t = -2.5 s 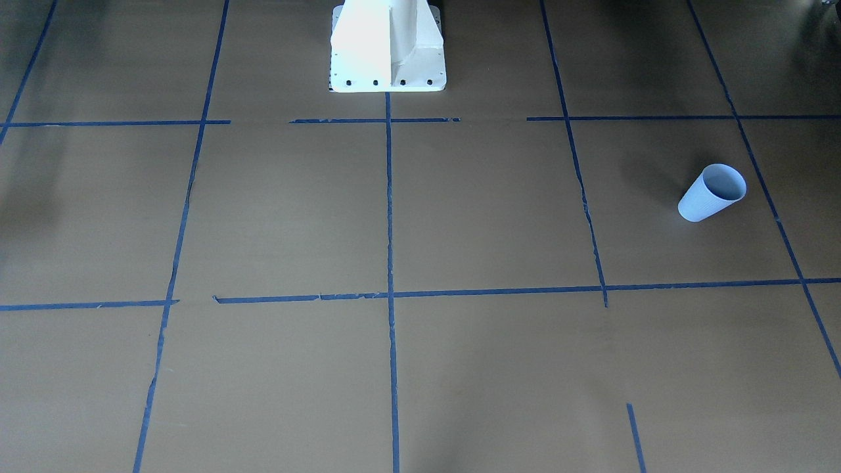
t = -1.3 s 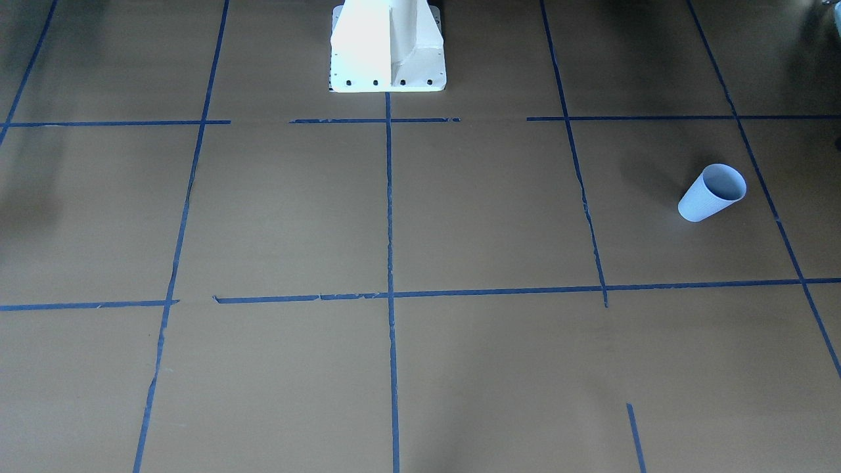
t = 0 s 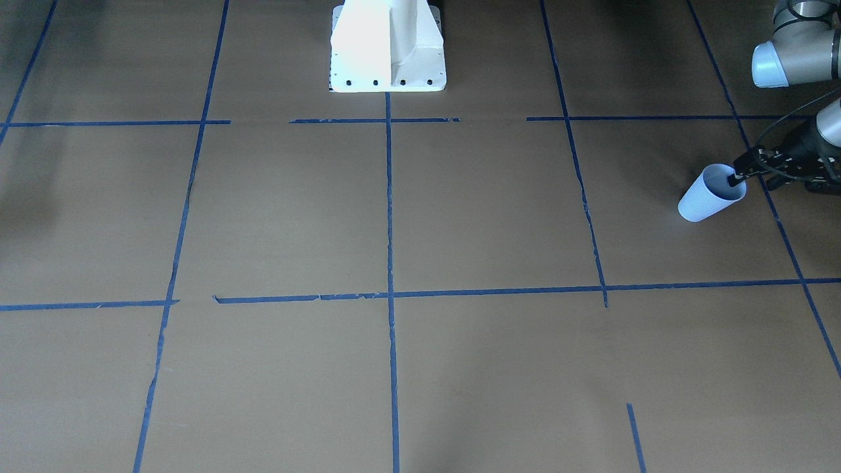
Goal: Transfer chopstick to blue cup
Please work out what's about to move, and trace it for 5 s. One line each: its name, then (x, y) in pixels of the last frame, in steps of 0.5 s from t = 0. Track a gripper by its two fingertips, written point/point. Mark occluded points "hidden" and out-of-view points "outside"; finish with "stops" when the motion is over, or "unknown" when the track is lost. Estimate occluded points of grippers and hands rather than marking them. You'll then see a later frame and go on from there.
blue cup: (711, 193) (646, 197) (581, 200) (508, 198) (427, 190) (386, 185) stops
robot's left gripper: (768, 187)/(730, 184) (727, 188)/(719, 187) (651, 201)/(649, 201) (480, 197)/(478, 197) (419, 186)/(417, 186) (405, 176)/(402, 176) (406, 176)/(397, 176) (420, 170)/(386, 170) (434, 158)/(387, 158) stops

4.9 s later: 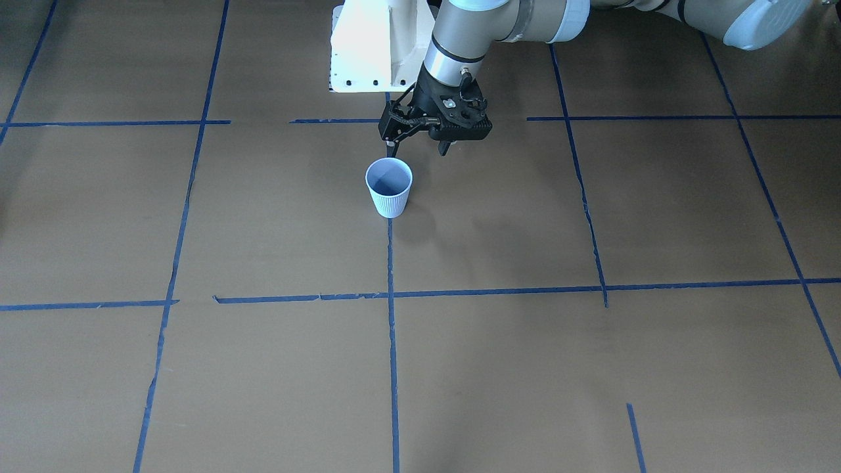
pink chopstick: hidden hidden hidden hidden hidden hidden hidden hidden hidden (349, 139) (356, 157)
robot's left gripper: (438, 154)/(392, 156) (436, 150)/(389, 150) (439, 151)/(392, 151) (437, 151)/(390, 150) (435, 150)/(388, 149) (437, 154)/(390, 153) (444, 160)/(399, 157) (461, 167)/(414, 162) (482, 176)/(434, 171) (484, 178)/(437, 173) (494, 176)/(447, 171)
robot's right gripper: outside outside outside outside outside outside outside outside (252, 105)/(248, 106) (331, 108)/(327, 109) (353, 130)/(349, 131)

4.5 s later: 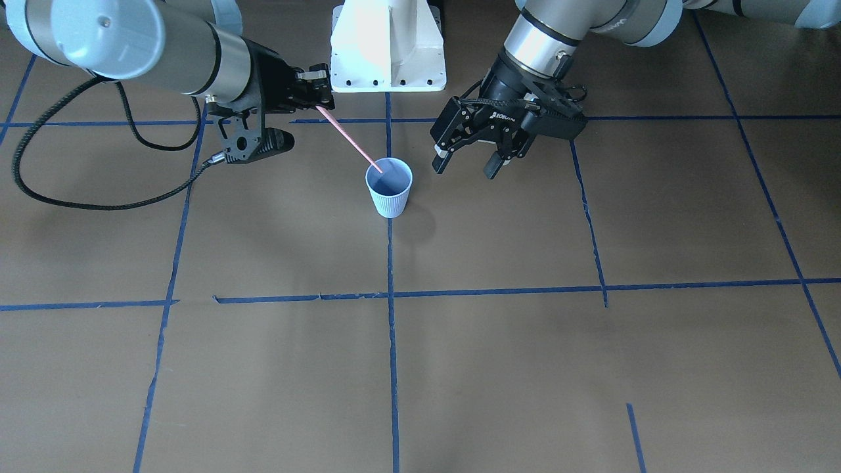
pink chopstick: (348, 138) (355, 155) (362, 173) (365, 181) stops
robot's left gripper: (484, 178)/(437, 173) (492, 176)/(444, 171) (558, 183)/(512, 177) (681, 191)/(631, 181) (807, 201)/(754, 187) outside outside outside outside outside outside
robot's right gripper: (329, 107)/(325, 108) (351, 127)/(347, 129) (362, 144)/(340, 149) (177, 184)/(131, 185) outside outside stops

